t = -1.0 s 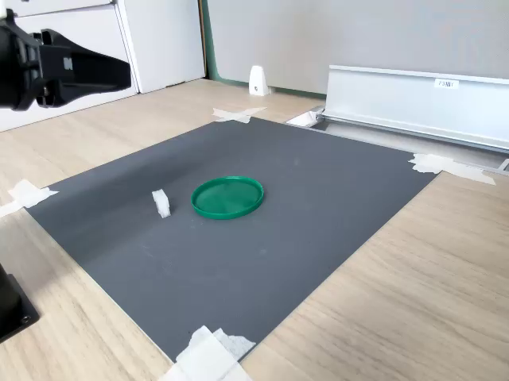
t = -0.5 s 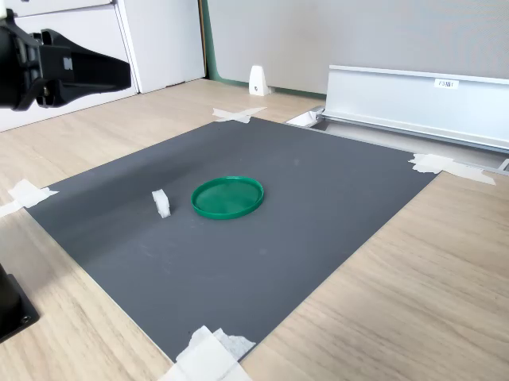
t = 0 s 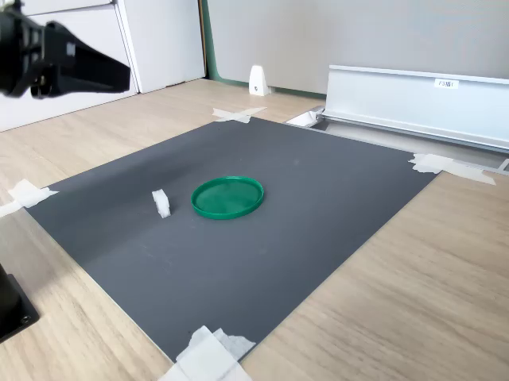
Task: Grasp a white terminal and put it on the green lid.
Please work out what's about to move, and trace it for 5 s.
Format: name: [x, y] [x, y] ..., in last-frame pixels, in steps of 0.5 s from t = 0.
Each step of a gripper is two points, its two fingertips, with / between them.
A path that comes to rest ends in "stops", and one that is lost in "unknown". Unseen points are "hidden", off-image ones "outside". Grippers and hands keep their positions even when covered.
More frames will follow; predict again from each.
white terminal: [161, 203] [161, 203] [161, 203] [161, 203] [161, 203] [161, 203] [161, 203] [161, 203] [161, 203] [162, 203] [166, 189]
gripper: [121, 73]/[121, 73] [158, 45]/[158, 45] [136, 92]/[136, 92] [83, 142]/[126, 134] [104, 163]/[167, 144] [122, 161]/[178, 141] [126, 195]/[179, 174] [129, 207]/[182, 188] [138, 206]/[184, 188] [143, 210]/[181, 196] [157, 199]/[165, 196]

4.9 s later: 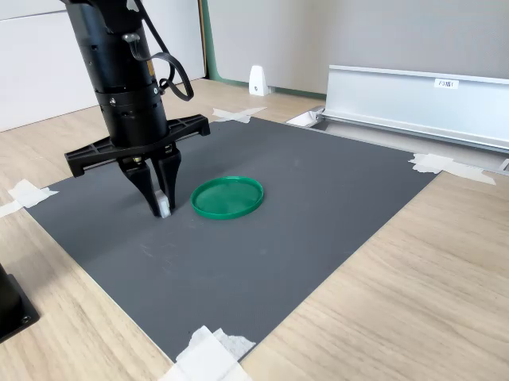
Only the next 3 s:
white terminal: [162, 203] [182, 132] [211, 160] [223, 183] [226, 187] stops
gripper: [157, 204]/[166, 201] [174, 117]/[183, 115] [219, 153]/[227, 150] [221, 183]/[229, 180] [212, 186]/[246, 177] [202, 108]/[248, 90] outside

